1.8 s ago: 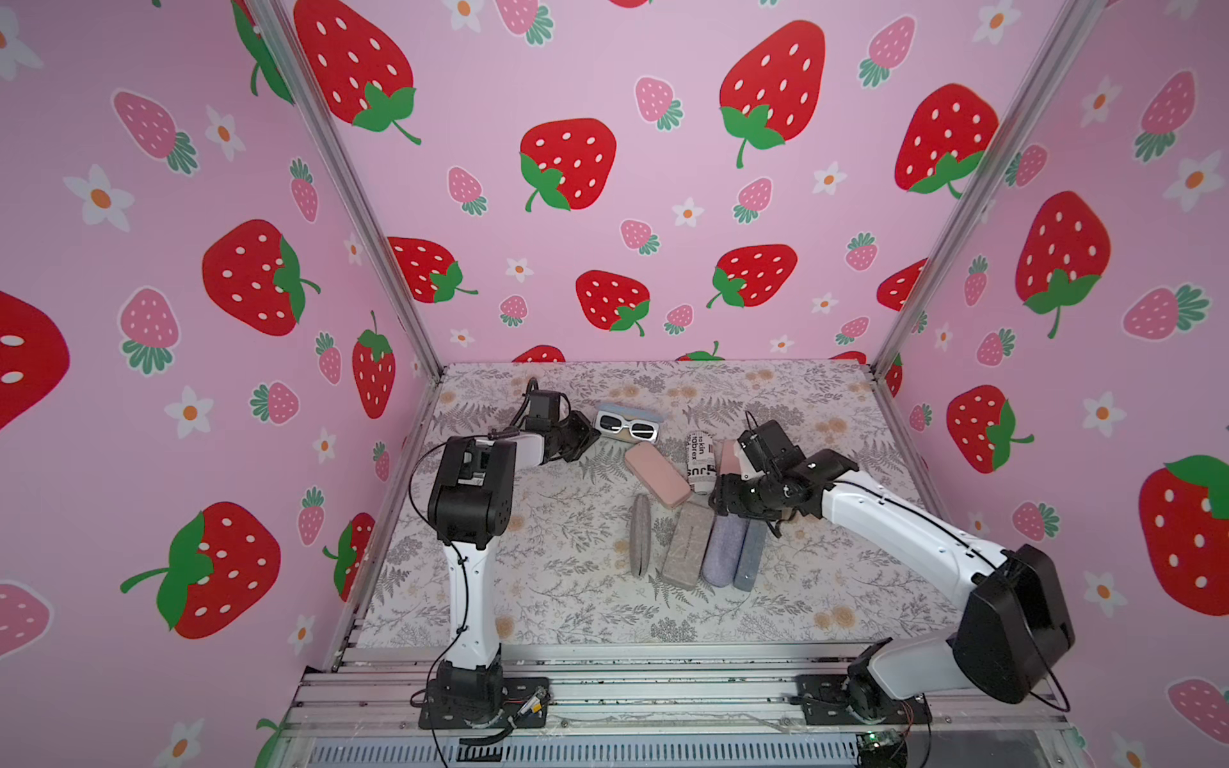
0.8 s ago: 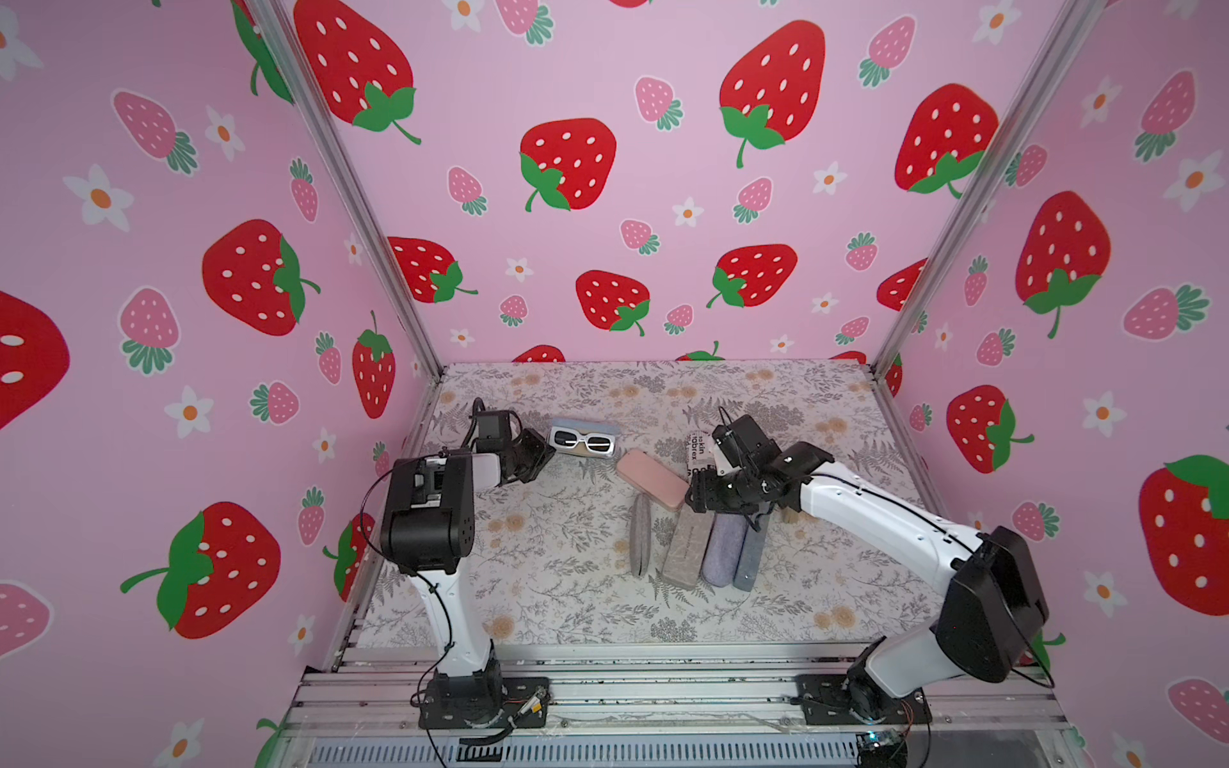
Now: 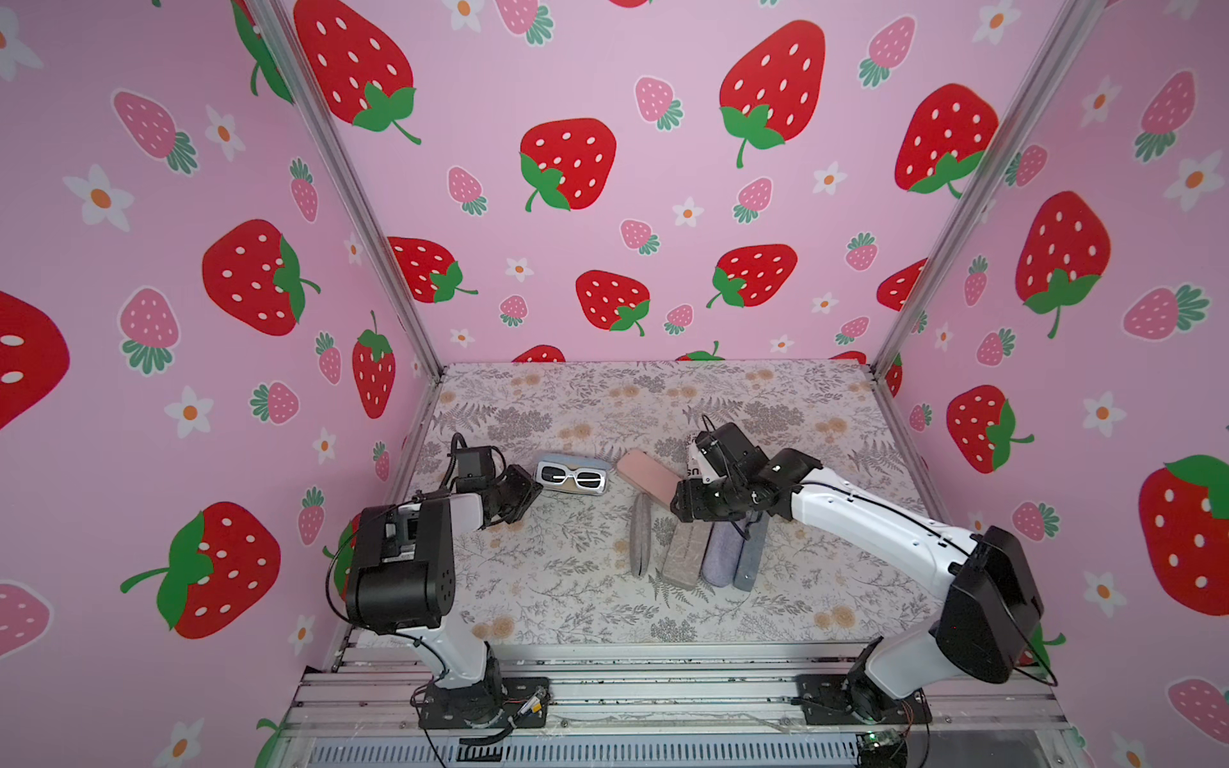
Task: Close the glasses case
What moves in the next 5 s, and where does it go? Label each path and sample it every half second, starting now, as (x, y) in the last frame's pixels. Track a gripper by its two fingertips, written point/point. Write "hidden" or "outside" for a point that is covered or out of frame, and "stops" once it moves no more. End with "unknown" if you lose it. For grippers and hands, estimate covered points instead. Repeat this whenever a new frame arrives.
light blue glasses case: (572, 472) (582, 476) (591, 479) (601, 482) (602, 481) stops
white sunglasses: (570, 478) (579, 481) (588, 484) (597, 488) stops
robot's left gripper: (541, 488)/(542, 486) (549, 512)/(550, 510) (563, 499)/(564, 497) (562, 487)/(569, 478) (560, 484)/(569, 472) (560, 473)/(565, 466) (586, 487)/(586, 487) (582, 495)/(582, 495) (581, 503)/(581, 502) (590, 494)/(590, 494) (595, 490)/(595, 490)
robot's right gripper: (666, 510)/(694, 510) (653, 500)/(680, 499) (635, 486)/(662, 484) (630, 487)/(657, 485) (627, 484)/(654, 482) (629, 469)/(639, 467) (639, 454)/(639, 454) (633, 459)/(633, 459) (628, 464)/(628, 464) (621, 467)/(621, 467) (615, 472)/(615, 472)

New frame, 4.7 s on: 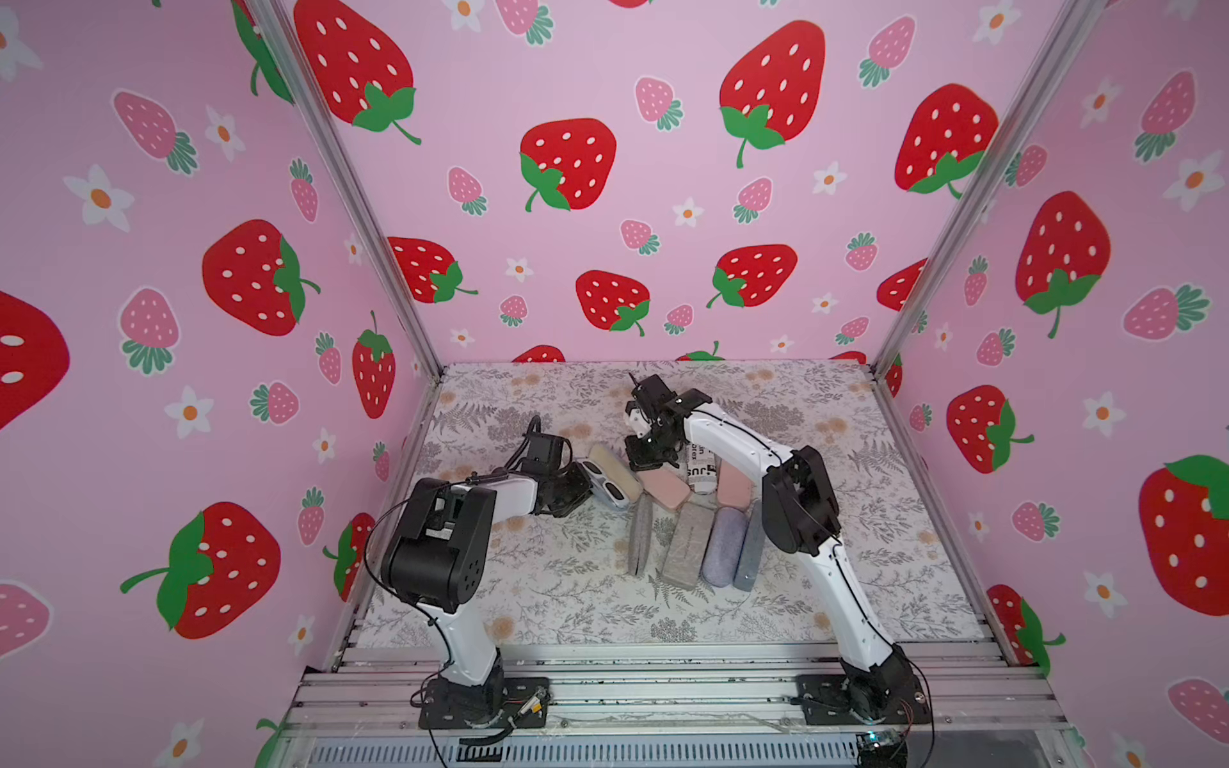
robot's left gripper: (592, 492)/(593, 491) (595, 490)/(596, 489) (598, 490)/(598, 490) (598, 490)/(599, 490) (603, 489)/(603, 489) (595, 494)/(601, 489) (585, 500)/(593, 494) (582, 507)/(590, 501) (578, 517)/(590, 508) (603, 537)/(633, 527) (618, 530)/(651, 524)
robot's right gripper: (618, 469)/(618, 469) (614, 473)/(615, 473) (613, 474)/(613, 474) (610, 475)/(610, 475) (599, 478)/(599, 478) (598, 480)/(598, 480) (595, 487)/(595, 487) (618, 473)/(628, 471) (684, 509)/(717, 506) (724, 539)/(763, 541) (737, 554)/(775, 560)

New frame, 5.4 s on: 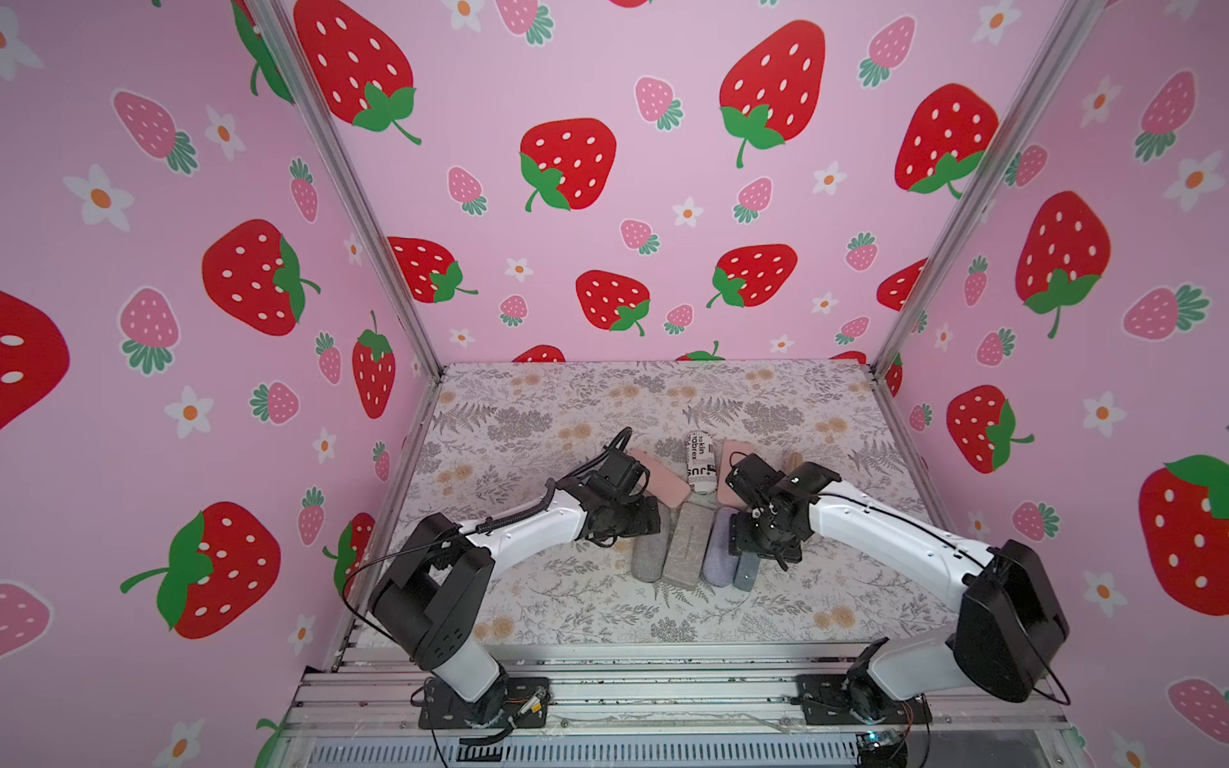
gray rectangular glasses case: (688, 543) (688, 543) (688, 543) (687, 544) (686, 545) (686, 547) (686, 547) (687, 547) (693, 520) (795, 475) (855, 469)
robot's left gripper: (621, 527)/(660, 521) (631, 536)/(671, 535) (631, 539)/(661, 538) (620, 551)/(656, 548) (611, 548)/(652, 542) (574, 543)/(618, 530) (557, 551)/(600, 535) (564, 553)/(606, 537) (568, 553)/(610, 536) (577, 541)/(618, 526) (586, 529)/(625, 514)
robot's right gripper: (735, 551)/(773, 557) (734, 550)/(772, 558) (723, 543)/(760, 549) (688, 546)/(725, 551) (676, 540)/(715, 547) (666, 542)/(704, 549) (665, 550)/(703, 557) (668, 553)/(699, 557) (673, 519)/(706, 521) (777, 464)/(809, 476) (843, 461)/(871, 480)

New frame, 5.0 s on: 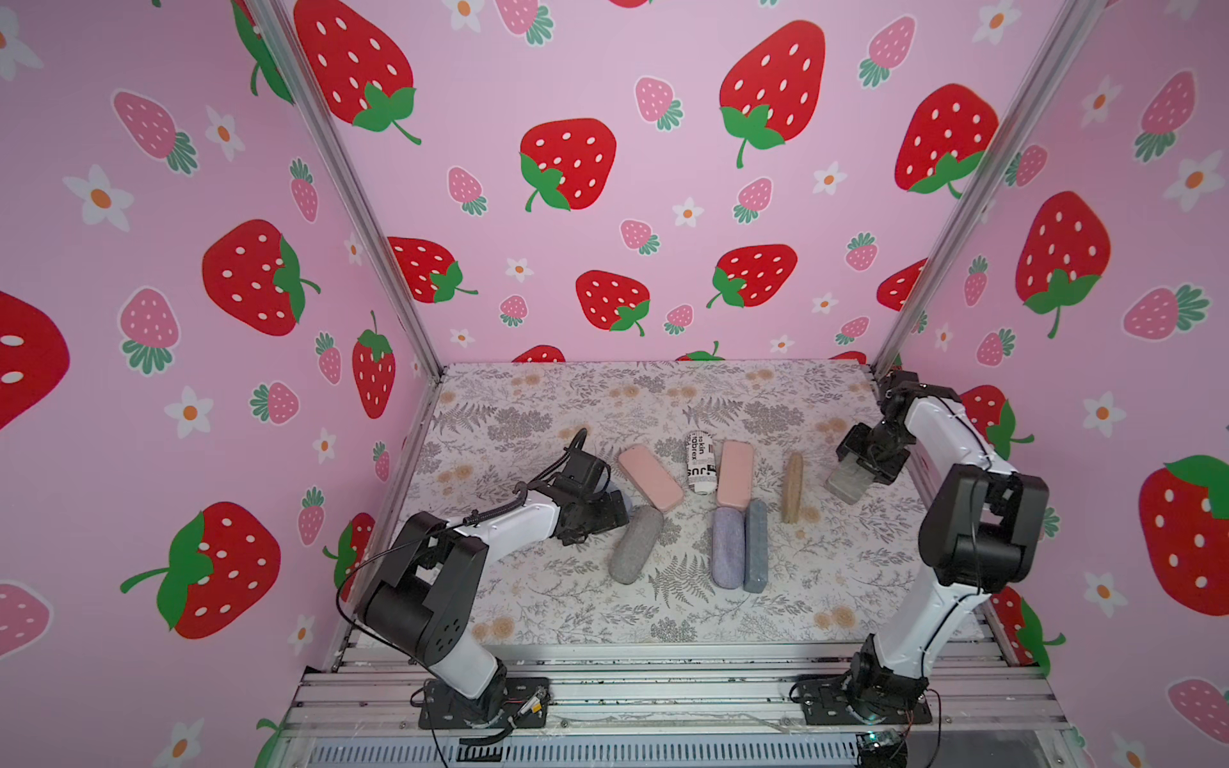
tan glasses case: (791, 486) (791, 486) (791, 486) (791, 486) (791, 486) (791, 486) (790, 483) (755, 497) (699, 522) (670, 542) (674, 557)
robot's left gripper: (586, 529)/(625, 515) (587, 527)/(626, 513) (588, 526)/(626, 511) (581, 537)/(620, 521) (578, 544)/(617, 527) (578, 546)/(617, 531) (579, 546)/(617, 530) (578, 540)/(616, 524) (580, 540)/(617, 524) (587, 546)/(606, 537) (597, 545)/(610, 540)
robot's right gripper: (841, 462)/(869, 480) (826, 473)/(851, 490) (816, 460)/(850, 479) (735, 495)/(772, 501) (754, 495)/(794, 498) (775, 489)/(812, 496) (783, 490)/(796, 492) (780, 467)/(793, 471) (691, 525)/(703, 527) (658, 549)/(670, 551) (665, 565)/(677, 568)

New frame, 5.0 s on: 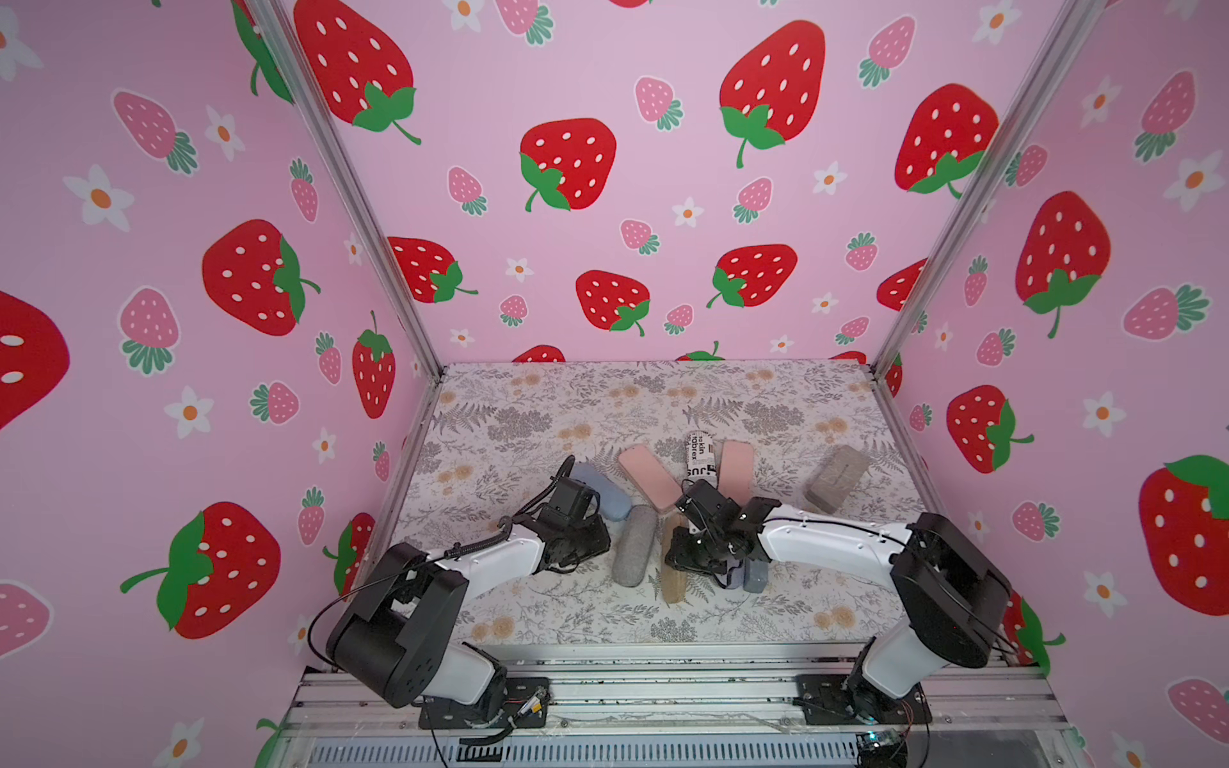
gray oval glasses case: (634, 545) (639, 547) (639, 547) (644, 547) (652, 550) (659, 553) (661, 553) stops
tan glasses case: (674, 557) (672, 557) (684, 560) (689, 561) (688, 559) (689, 555) (692, 555) (698, 556) stops
robot's left gripper: (597, 545)/(610, 540) (604, 547)/(617, 542) (604, 547)/(617, 542) (612, 547)/(625, 542) (625, 552)/(638, 548) (627, 557)/(639, 554) (627, 560)/(638, 557) (638, 560)/(650, 557) (619, 560)/(643, 554) (566, 512)/(609, 494) (581, 493)/(622, 478)
robot's right gripper: (665, 565)/(677, 568) (660, 556)/(684, 561) (676, 561)/(700, 565) (677, 562)/(704, 566) (672, 563)/(699, 566) (671, 557)/(698, 558) (673, 553)/(701, 554) (680, 544)/(708, 545) (687, 534)/(716, 536) (698, 528)/(736, 528) (706, 519)/(744, 519)

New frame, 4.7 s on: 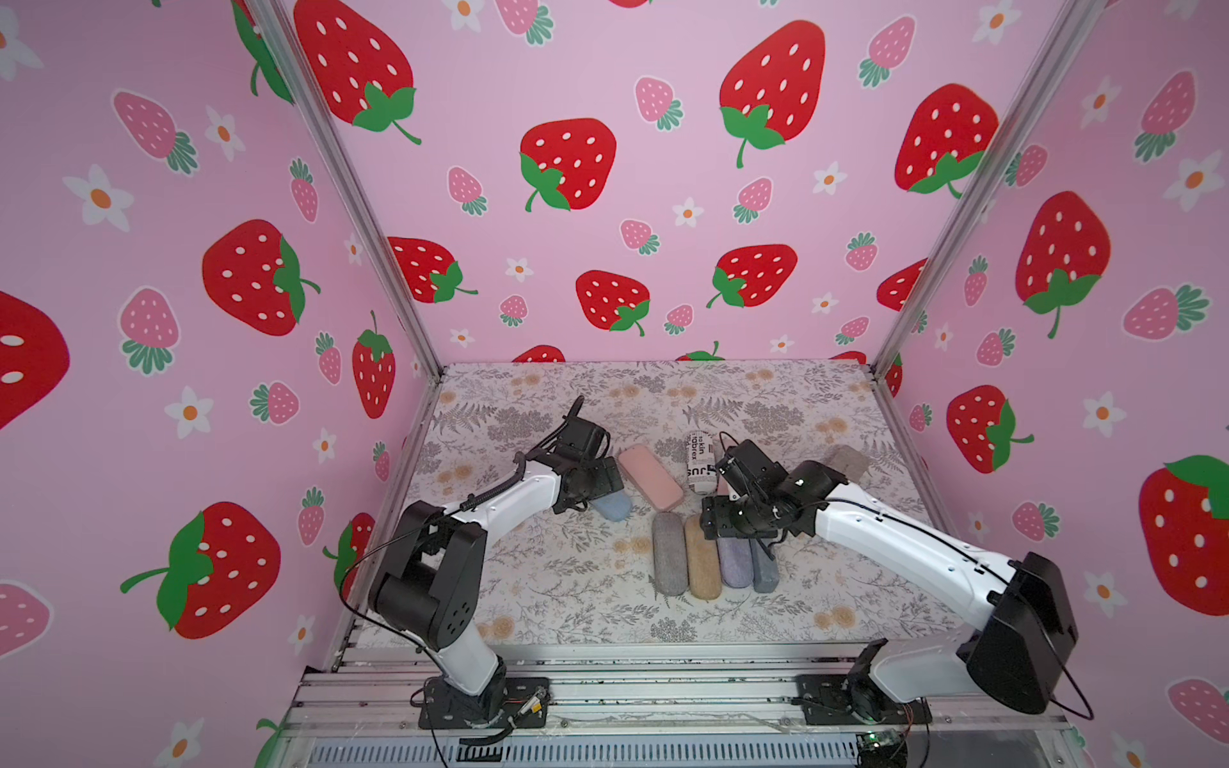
light blue glasses case: (601, 492) (602, 494) (604, 497) (605, 499) (607, 499) (610, 502) (612, 508) (625, 529) (636, 548) stops
robot's left gripper: (573, 496)/(615, 481) (582, 498)/(622, 484) (594, 494)/(618, 486) (600, 512)/(623, 505) (590, 533)/(630, 527) (593, 508)/(633, 502) (601, 500)/(627, 496) (616, 528)/(642, 526) (618, 547)/(645, 545) stops
robot's right gripper: (701, 525)/(739, 525) (711, 519)/(749, 520) (716, 521)/(753, 523) (734, 520)/(773, 525) (748, 530)/(787, 537) (746, 530)/(785, 537) (747, 529)/(786, 536) (750, 530)/(790, 537) (753, 535)/(793, 543) stops

